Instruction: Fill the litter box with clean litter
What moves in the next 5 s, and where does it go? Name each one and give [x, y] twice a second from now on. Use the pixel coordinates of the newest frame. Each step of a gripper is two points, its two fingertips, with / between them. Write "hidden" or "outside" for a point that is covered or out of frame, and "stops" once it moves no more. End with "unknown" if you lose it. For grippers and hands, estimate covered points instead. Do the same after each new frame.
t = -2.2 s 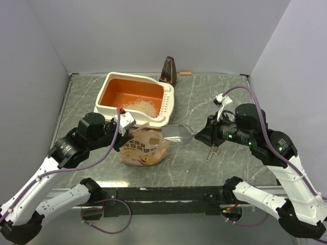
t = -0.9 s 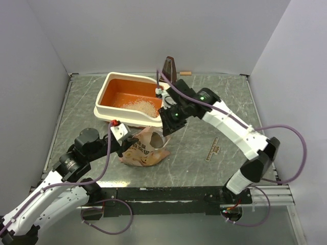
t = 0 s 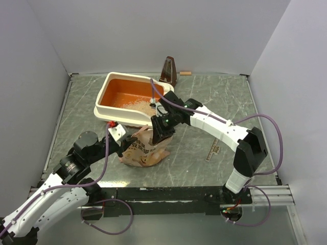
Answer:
metal scoop: [154, 142] hidden [156, 143] [158, 144] [161, 145] [165, 146] [169, 147] [172, 149] [172, 148] [171, 147] [170, 144]
robot's left gripper: [137, 137]/[137, 137] [138, 139]/[138, 139] [138, 139]/[138, 139] [139, 140]/[139, 140] [144, 142]/[144, 142] [149, 146]/[149, 146] [151, 148]/[151, 148] [150, 148]/[150, 148] [146, 146]/[146, 146] [141, 144]/[141, 144] [137, 141]/[137, 141]
robot's right gripper: [153, 144]/[156, 143] [153, 147]/[155, 147] [162, 144]/[164, 144] [169, 144]/[171, 144] [172, 145]/[173, 145] [180, 145]/[181, 146] [185, 147]/[187, 148] [189, 150]/[190, 151] [190, 151]/[191, 151] [190, 149]/[191, 150] [190, 147]/[191, 148]

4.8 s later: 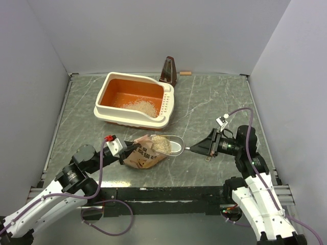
metal scoop: [171, 145] [170, 142] [169, 119] [164, 91] [154, 95] hidden hidden [184, 105] [177, 140] [172, 137] [167, 139]
robot's left gripper: [139, 143]/[140, 143] [132, 138]/[132, 138] [132, 138]/[132, 138] [131, 137]/[131, 137] [130, 136]/[130, 136] [130, 136]/[130, 136] [131, 136]/[131, 136] [134, 136]/[134, 136] [138, 138]/[138, 138] stops
robot's right gripper: [190, 148]/[191, 148] [191, 144]/[191, 145] [189, 125]/[189, 127] [181, 94]/[182, 96] [163, 95]/[165, 97] [158, 98]/[162, 97] [162, 102]/[166, 100] [195, 112]/[199, 110] [192, 141]/[195, 139] [186, 139]/[188, 137] [183, 137]/[185, 135]

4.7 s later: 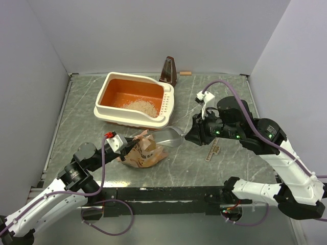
metal scoop: [170, 136] [165, 140] [160, 144] [154, 146] hidden [151, 150] [155, 147] [162, 146] [165, 147] [168, 148] [169, 148]
robot's right gripper: [186, 137]/[188, 134] [180, 138]/[183, 136] [170, 141]/[173, 139] [157, 147]/[160, 146] [149, 152]/[151, 151] [154, 152]/[156, 152] [166, 149]/[167, 149] [178, 147]/[179, 148] [184, 149]/[185, 150] [187, 151]/[188, 152] [188, 152]/[189, 153]

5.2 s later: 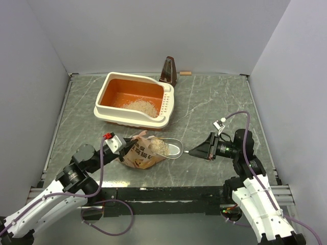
metal scoop: [169, 148] [169, 140] [169, 122] [167, 98] [156, 99] [156, 98] [171, 104] [172, 132] [174, 135] [166, 141] [158, 146]
robot's right gripper: [189, 152]/[189, 152] [189, 147]/[190, 148] [189, 128]/[189, 130] [182, 98]/[183, 100] [163, 97]/[166, 98] [160, 102]/[163, 100] [184, 104]/[188, 103] [187, 138]/[190, 136] [191, 138]/[193, 136] [181, 142]/[184, 140] [168, 147]/[171, 144]

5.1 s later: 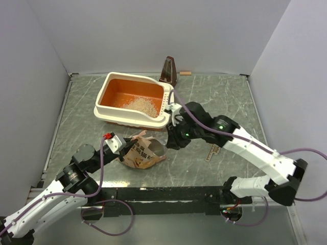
metal scoop: [157, 146] [153, 145] [151, 147] [151, 149] [156, 146] [160, 148] [164, 151] [167, 151] [168, 151] [168, 149] [166, 134]
robot's right gripper: [167, 146]/[170, 144] [157, 146]/[160, 144] [152, 154]/[154, 153] [157, 152]/[158, 153] [171, 148]/[172, 148] [178, 151]/[179, 151] [183, 156]/[184, 156] [185, 158]/[186, 158] [187, 158]/[188, 159] [188, 155]/[188, 156] [185, 145]/[186, 146]

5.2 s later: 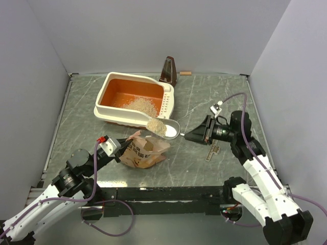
metal scoop: [166, 129] [162, 114] [158, 99] [159, 98] [159, 97] hidden [208, 111] [208, 119] [214, 115] [218, 108] [211, 107]
tan printed litter bag: [144, 151] [144, 151] [144, 151] [144, 151] [144, 151] [144, 151] [144, 151] [144, 151] [143, 151] [141, 151] [135, 154]
robot's left gripper: [132, 138]/[132, 138] [132, 138]/[132, 138] [132, 138]/[132, 138] [132, 138]/[132, 138] [132, 138]/[132, 138] [132, 138]/[132, 138] [132, 138]/[132, 138] [132, 138]/[132, 138] [132, 138]/[132, 138] [127, 138]/[127, 138] [119, 138]/[119, 138]
robot's right gripper: [185, 135]/[185, 137] [177, 106]/[178, 108] [167, 101]/[170, 102] [161, 105]/[164, 104] [167, 99]/[171, 97] [204, 99]/[208, 99] [210, 116]/[213, 116] [204, 118]/[210, 120] [200, 110]/[210, 113] [171, 134]/[178, 127] [167, 146]/[169, 133]

